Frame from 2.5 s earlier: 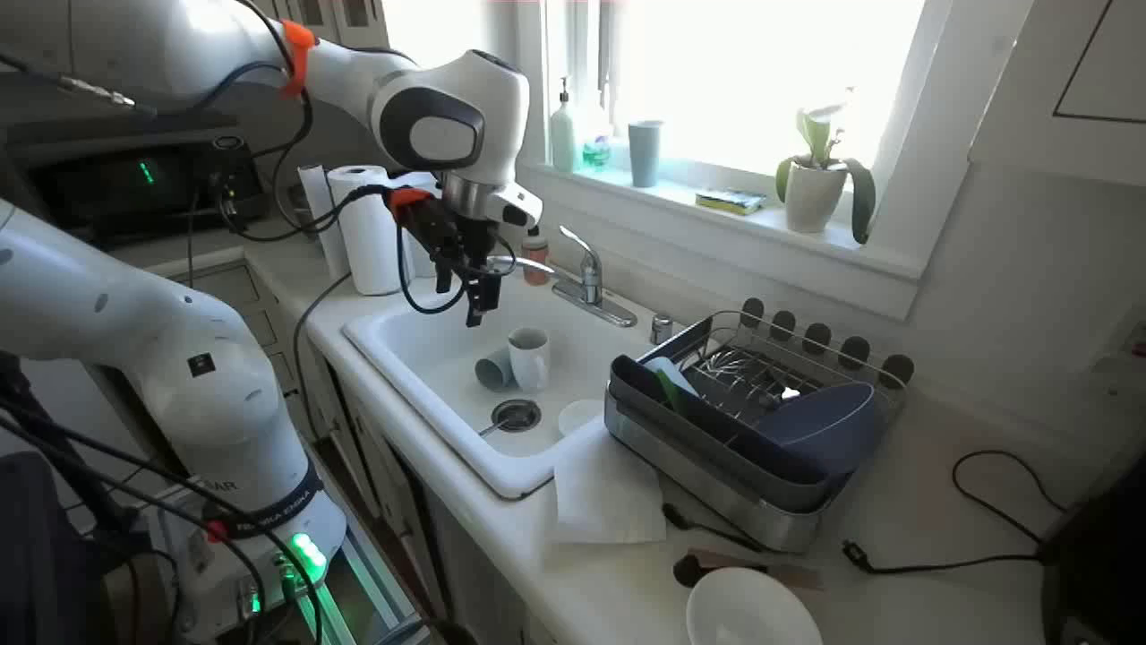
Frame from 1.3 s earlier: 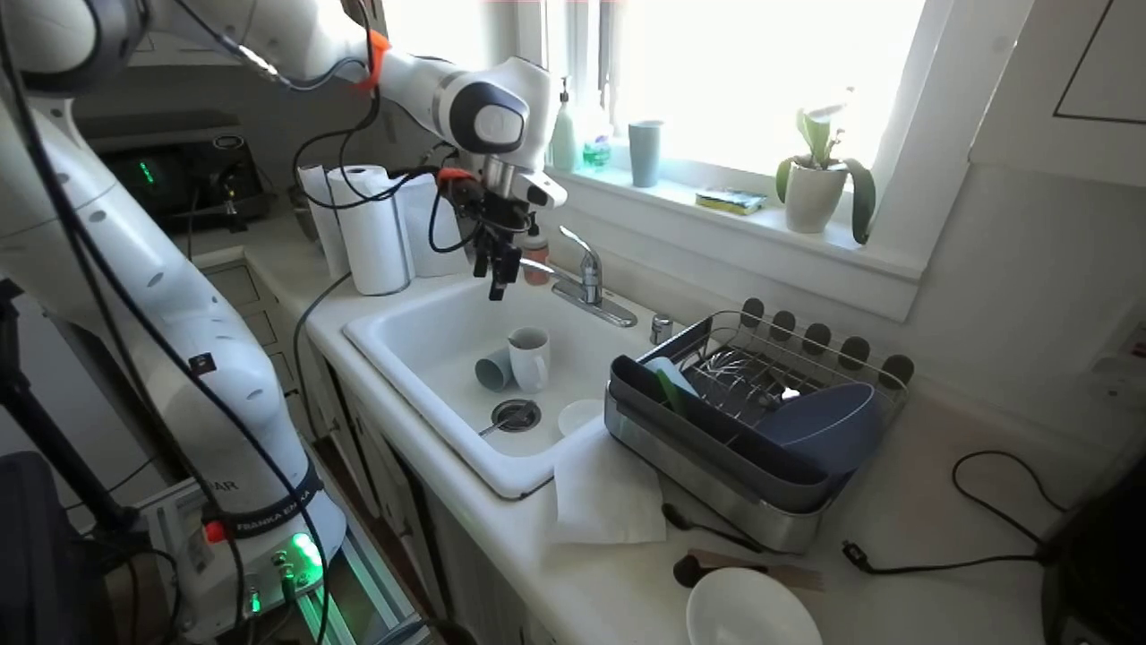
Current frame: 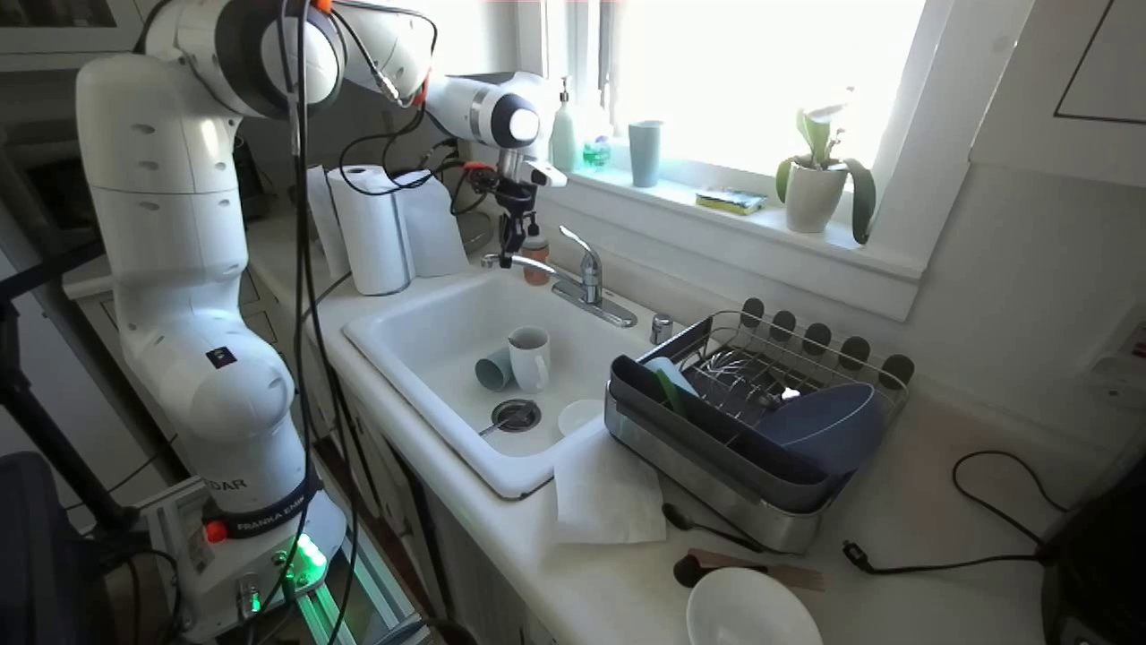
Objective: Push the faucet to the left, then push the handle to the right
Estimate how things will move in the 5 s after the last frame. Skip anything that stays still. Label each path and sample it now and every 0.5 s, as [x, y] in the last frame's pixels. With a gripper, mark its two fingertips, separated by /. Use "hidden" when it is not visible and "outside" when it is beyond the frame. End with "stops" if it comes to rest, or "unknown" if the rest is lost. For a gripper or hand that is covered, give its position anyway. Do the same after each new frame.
gripper: [506, 267]/[506, 267] [509, 258]/[509, 258] [520, 245]/[520, 245] [508, 254]/[508, 254] [513, 236]/[513, 236] [553, 227]/[553, 227] [567, 218]/[567, 218] [565, 228]/[565, 228] [553, 241]/[553, 241] [551, 246]/[551, 246] [548, 234]/[548, 234]

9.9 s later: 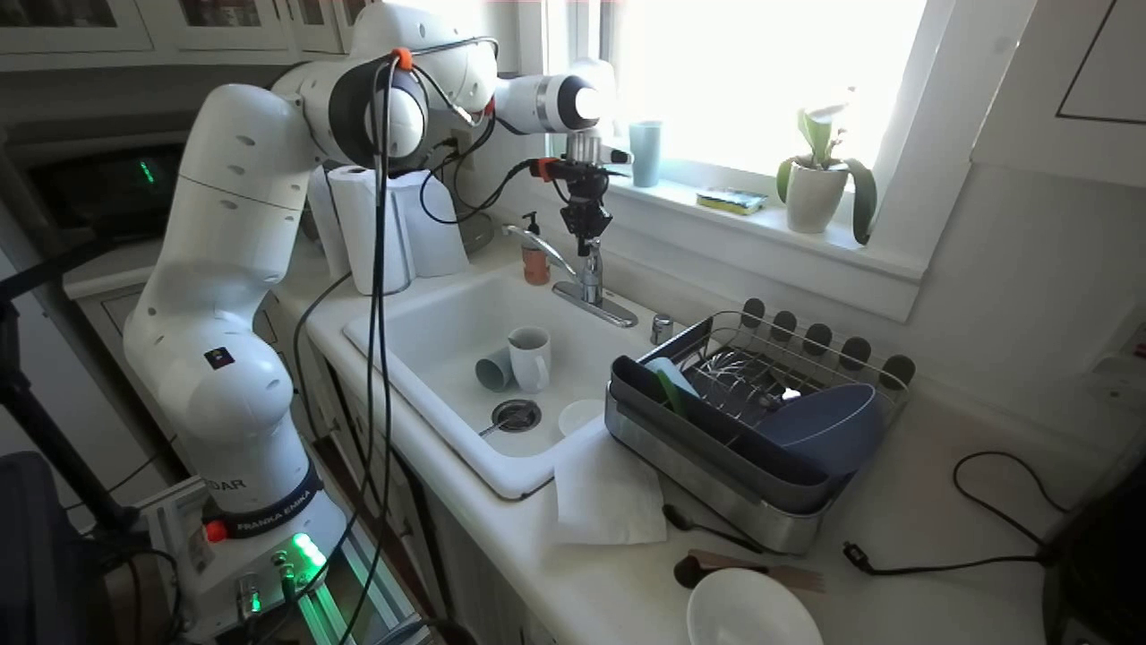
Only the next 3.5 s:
gripper: [585, 256]/[585, 256] [587, 256]/[587, 256] [586, 256]/[585, 256] [578, 248]/[578, 248] [548, 229]/[548, 229] [528, 190]/[519, 189] [529, 182]/[507, 179] [530, 187]/[504, 184]

